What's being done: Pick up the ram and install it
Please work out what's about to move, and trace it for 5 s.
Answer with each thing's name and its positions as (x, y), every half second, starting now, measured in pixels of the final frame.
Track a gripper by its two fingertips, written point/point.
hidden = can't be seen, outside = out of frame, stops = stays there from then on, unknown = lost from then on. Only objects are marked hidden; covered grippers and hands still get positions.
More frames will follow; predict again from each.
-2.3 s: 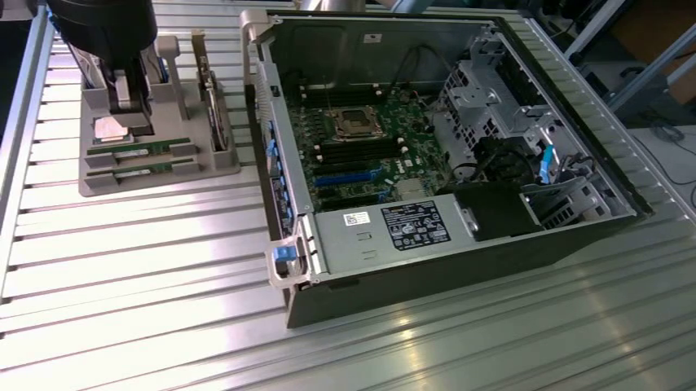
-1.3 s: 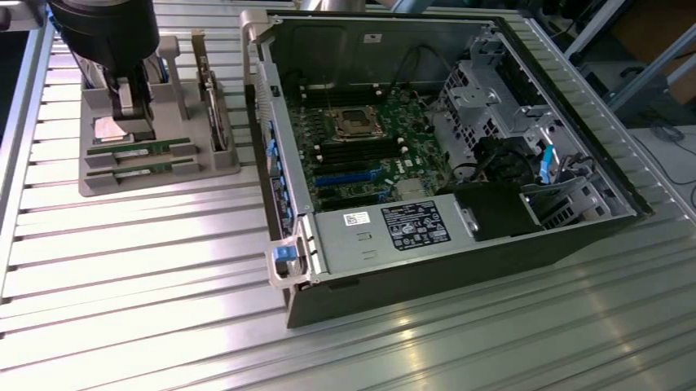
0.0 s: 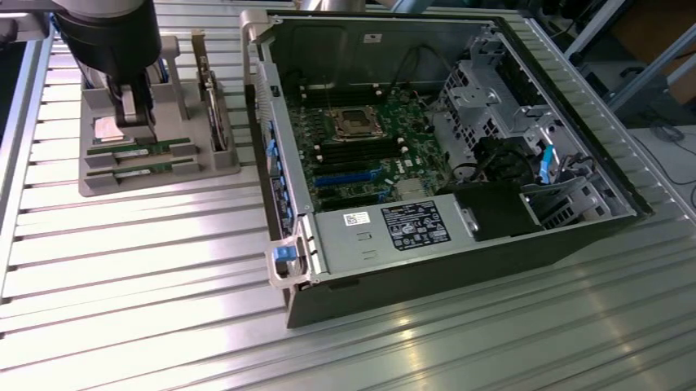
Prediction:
black robot gripper: (146, 142)/(147, 130) (146, 144)/(147, 132) (147, 147)/(148, 135) (148, 150)/(149, 138) (149, 153)/(150, 141) (150, 156)/(151, 144) (152, 158)/(153, 146) (153, 161)/(154, 149) (154, 163)/(155, 151) stops

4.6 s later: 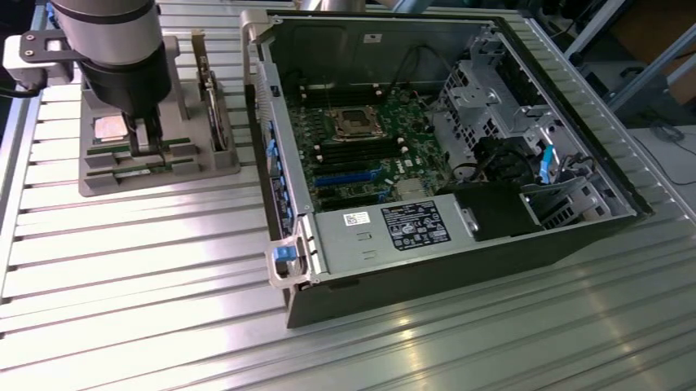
black robot gripper: (155, 166)/(157, 154) (156, 168)/(157, 156) (156, 169)/(157, 157) (154, 169)/(155, 157) (151, 170)/(152, 158) (148, 172)/(149, 160) stops

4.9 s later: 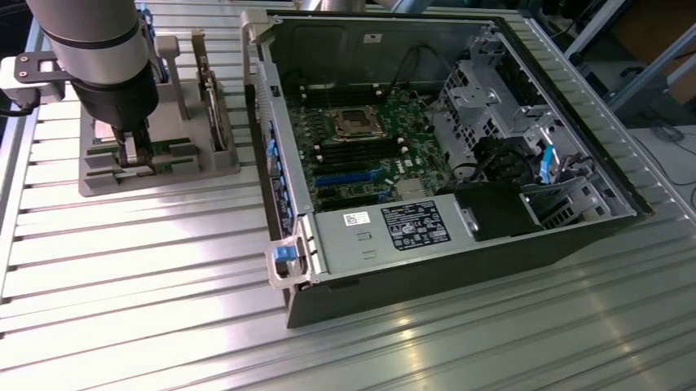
green RAM stick: (140, 171) (140, 170) (140, 170) (140, 169) (140, 168) (139, 167) (138, 166) (137, 164) (136, 160) stops
black robot gripper: (145, 175)/(146, 163) (144, 173)/(145, 164) (144, 171)/(144, 164) (144, 169)/(144, 165) (143, 167)/(143, 164) (142, 165)/(142, 162) (142, 164)/(142, 160) (141, 161)/(141, 158) (139, 158)/(139, 155) stops

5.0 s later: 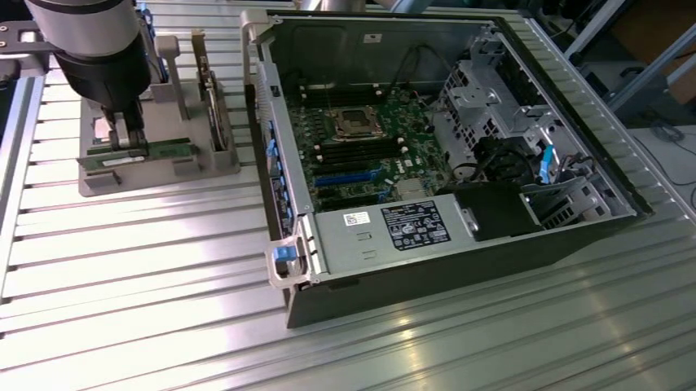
green RAM stick: (134, 155) (132, 153) (130, 150) (129, 147) (127, 144) (126, 142) (124, 139) (122, 136) (121, 133) (119, 130) (118, 127)
black robot gripper: (137, 154)/(137, 151) (136, 151)/(136, 148) (134, 149)/(134, 145) (133, 145)/(133, 142) (132, 142)/(132, 139) (130, 139)/(130, 136) (128, 136)/(128, 133) (127, 133)/(127, 130) (126, 130)/(126, 127) (124, 127)/(124, 124) (123, 124)/(123, 121)

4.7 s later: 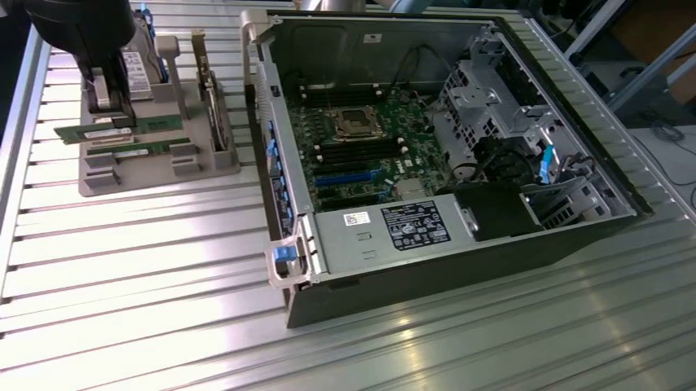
green RAM stick: (119, 129) (117, 126) (116, 123) (114, 120) (113, 117) (111, 114) (109, 111) (107, 108) (106, 105) (105, 102) (103, 99)
black robot gripper: (124, 126)/(124, 123) (123, 123)/(123, 120) (121, 120)/(121, 116) (120, 117)/(120, 113) (118, 114)/(118, 110) (117, 111)/(117, 107) (115, 108)/(115, 104) (114, 105)/(114, 102) (112, 102)/(112, 99) (111, 99)/(111, 96) (110, 96)/(110, 93)

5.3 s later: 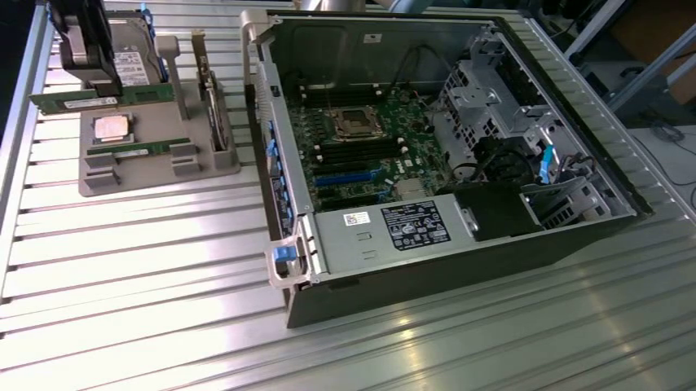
green RAM stick: (102, 98) (101, 96) (99, 92) (97, 89) (95, 85) (92, 80) (89, 75) (86, 71) (84, 65) (80, 59) (77, 53)
black robot gripper: (109, 95)/(109, 91) (108, 92)/(108, 89) (106, 88)/(106, 85) (104, 84)/(104, 81) (102, 80)/(102, 77) (100, 75)/(100, 72) (98, 71)/(98, 67) (95, 65)/(95, 62) (92, 60)/(92, 56) (89, 54)/(89, 50) (86, 47)/(86, 43)

